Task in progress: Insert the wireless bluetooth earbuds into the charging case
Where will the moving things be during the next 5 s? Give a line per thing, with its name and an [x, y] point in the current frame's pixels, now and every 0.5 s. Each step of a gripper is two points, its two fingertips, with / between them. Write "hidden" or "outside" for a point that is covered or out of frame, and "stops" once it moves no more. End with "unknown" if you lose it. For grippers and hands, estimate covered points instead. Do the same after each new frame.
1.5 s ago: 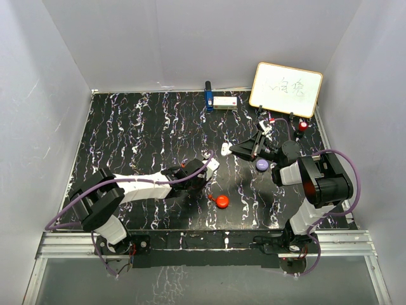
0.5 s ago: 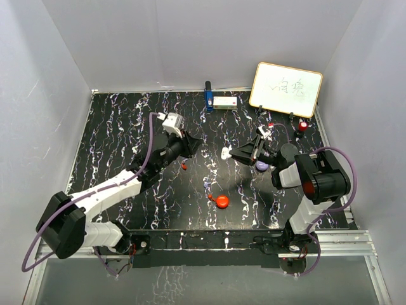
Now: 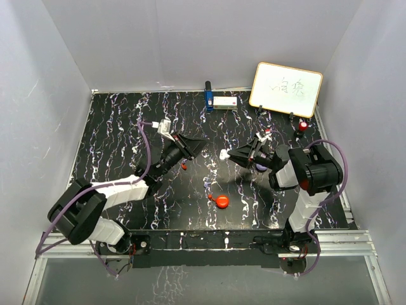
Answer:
robot's left gripper: [208, 139]/[208, 139] [207, 140]/[208, 140] [208, 144]/[209, 144] [212, 149]/[212, 149] [212, 149]/[213, 149] [213, 146]/[213, 146] stops

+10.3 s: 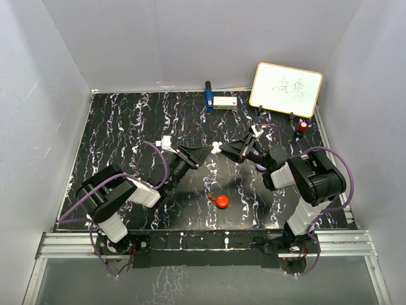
white charging case: [216, 147] [216, 147] [216, 146] [216, 145] [216, 145] [215, 144] [215, 143] [216, 145] [216, 145] [217, 144] [214, 138]
robot's left gripper: [210, 148]/[212, 147] [210, 149]/[212, 148] [210, 149]/[212, 148] [209, 151]/[211, 150] [197, 147]/[202, 145] [195, 157]/[210, 160] [199, 156]/[216, 165] [203, 145]/[221, 156] [200, 140]/[220, 150] [193, 138]/[214, 146] [172, 139]/[194, 140]

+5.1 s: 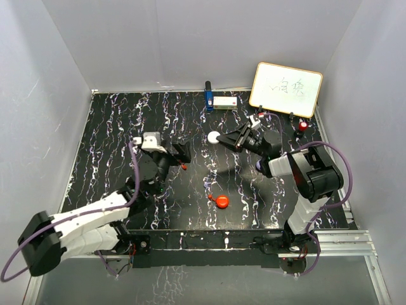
white charging case: [214, 137] [214, 137] [211, 130] stops
robot's left gripper: [168, 140]/[190, 140] [176, 159]/[196, 160] [179, 163]/[199, 164] [179, 162]/[199, 163] [190, 163]/[209, 165] [198, 175]/[216, 181] [187, 175]/[206, 178] [179, 176]/[200, 177] stops
robot's right gripper: [217, 138]/[217, 139] [216, 137]/[218, 138] [212, 128]/[214, 129] [218, 132]/[228, 140] [227, 133]/[242, 136] [238, 151]/[254, 154] [221, 187]/[238, 185] [218, 204]/[236, 198] [220, 210]/[236, 204] [217, 205]/[231, 200] [218, 202]/[227, 199]

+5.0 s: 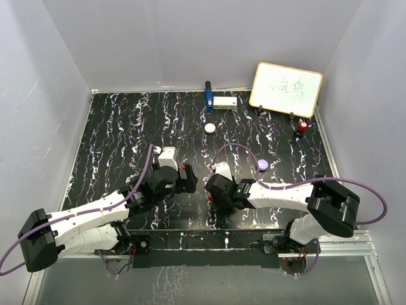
robot's left gripper: [177, 177]/[197, 179] [180, 178]/[198, 177] [194, 174]/[206, 174] [198, 174]/[207, 173] [202, 174]/[208, 173] [205, 174]/[207, 174] [205, 174]/[206, 173] [201, 169]/[202, 169] [192, 158]/[193, 157] [196, 156]/[196, 155] [198, 155]/[198, 154]
robot's right gripper: [218, 202]/[227, 199] [214, 190]/[223, 186] [206, 182]/[215, 178] [201, 180]/[210, 175] [200, 180]/[208, 175] [199, 180]/[207, 175] [199, 179]/[207, 174] [194, 177]/[208, 168] [204, 158]/[216, 153] [202, 161]/[208, 160] [201, 161]/[205, 160]

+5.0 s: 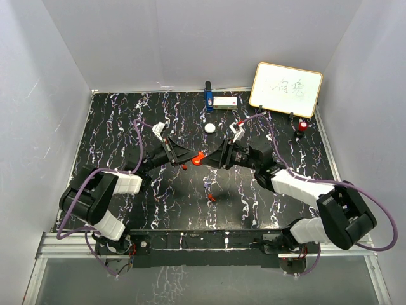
red charging case: [198, 159] [198, 160] [198, 161] [199, 160] [201, 158] [201, 153] [200, 151] stops
robot's left gripper: [198, 154]/[198, 154] [199, 155]/[199, 155] [199, 156]/[199, 156] [198, 157]/[199, 155] [189, 150]/[192, 147] [183, 157]/[186, 153] [191, 159]/[194, 156] [189, 152]/[192, 149] [194, 153]/[197, 151] stops
robot's right gripper: [201, 161]/[204, 160] [201, 160]/[203, 159] [200, 160]/[202, 160] [200, 160]/[201, 160] [204, 158]/[205, 159] [203, 154]/[203, 154] [203, 150]/[203, 151] [203, 151]/[203, 152] stops

